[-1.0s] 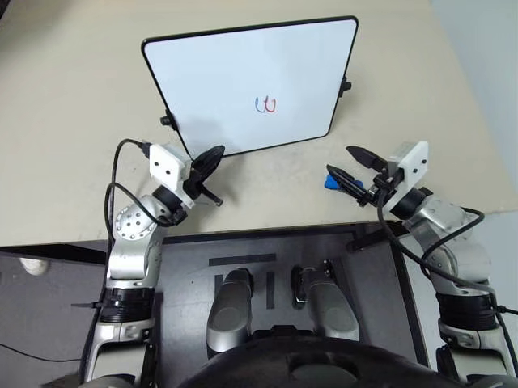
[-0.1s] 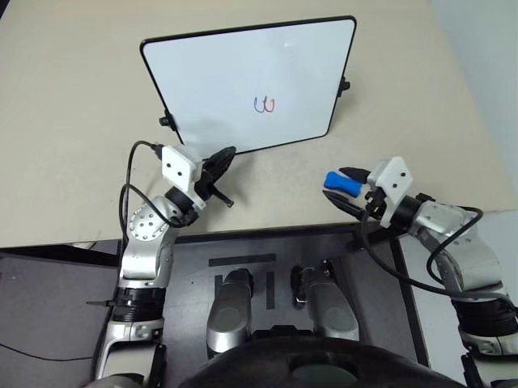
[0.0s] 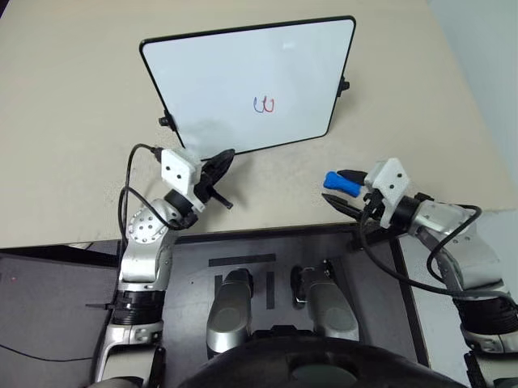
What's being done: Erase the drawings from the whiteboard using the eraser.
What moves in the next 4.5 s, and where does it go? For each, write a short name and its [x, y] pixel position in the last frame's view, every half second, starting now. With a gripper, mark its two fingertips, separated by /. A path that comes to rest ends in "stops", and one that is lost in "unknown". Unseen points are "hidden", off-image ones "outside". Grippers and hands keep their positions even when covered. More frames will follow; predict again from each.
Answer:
blue bone-shaped eraser: [342, 183] [345, 182] [327, 165] [280, 126] [266, 125] [269, 103] [271, 93] [259, 102] [257, 96] [271, 130]
right gripper: [321, 194]/[337, 171] [330, 192]/[341, 175] [320, 171]/[325, 163] [275, 134]/[278, 127] [263, 132]/[265, 126] [265, 111]/[267, 104] [266, 101]/[269, 94] [255, 109]/[257, 102] [253, 104]/[255, 97] [268, 137]/[270, 130]

